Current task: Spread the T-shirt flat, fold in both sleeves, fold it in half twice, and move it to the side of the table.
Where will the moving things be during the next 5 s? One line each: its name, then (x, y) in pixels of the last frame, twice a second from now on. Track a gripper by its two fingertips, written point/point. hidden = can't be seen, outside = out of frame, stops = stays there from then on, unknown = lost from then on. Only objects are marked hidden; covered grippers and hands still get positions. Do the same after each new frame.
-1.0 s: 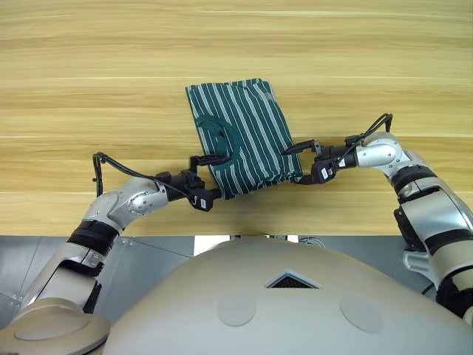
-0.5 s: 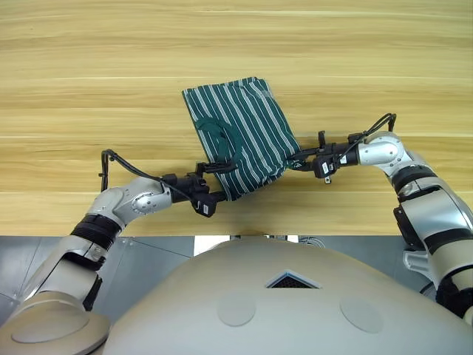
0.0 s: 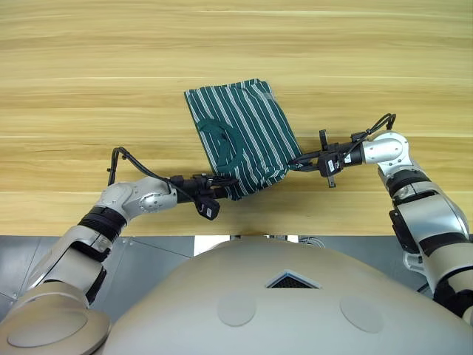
green striped T-shirt: (242, 137) (248, 147) (252, 153) (248, 143) (246, 136) (245, 133) (245, 132) (245, 132) (246, 129) (327, 116) (410, 106)
left gripper: (239, 180)/(239, 187) (228, 179)/(228, 185) (220, 172)/(219, 177) (219, 139)/(219, 144) (214, 118)/(216, 123) (206, 113)/(212, 121) (173, 95)/(189, 107) (124, 64)/(153, 78) (114, 56)/(148, 70) (113, 55)/(149, 71) (111, 53)/(150, 69)
right gripper: (287, 163)/(290, 169) (295, 176)/(297, 182) (299, 179)/(300, 186) (286, 144)/(286, 150) (280, 116)/(278, 124) (285, 96)/(279, 113) (276, 86)/(271, 113) (249, 107)/(247, 134) (241, 116)/(239, 140) (330, 107)/(316, 121) (426, 94)/(401, 98)

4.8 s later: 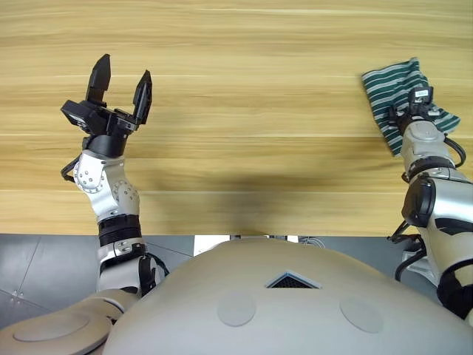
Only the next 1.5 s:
left gripper: (109, 54)/(148, 70) (106, 48)/(147, 62) (77, 34)/(123, 39) (84, 35)/(129, 41)
right gripper: (418, 101)/(391, 106) (436, 72)/(408, 74) (436, 8)/(397, 12) (431, 14)/(393, 16)

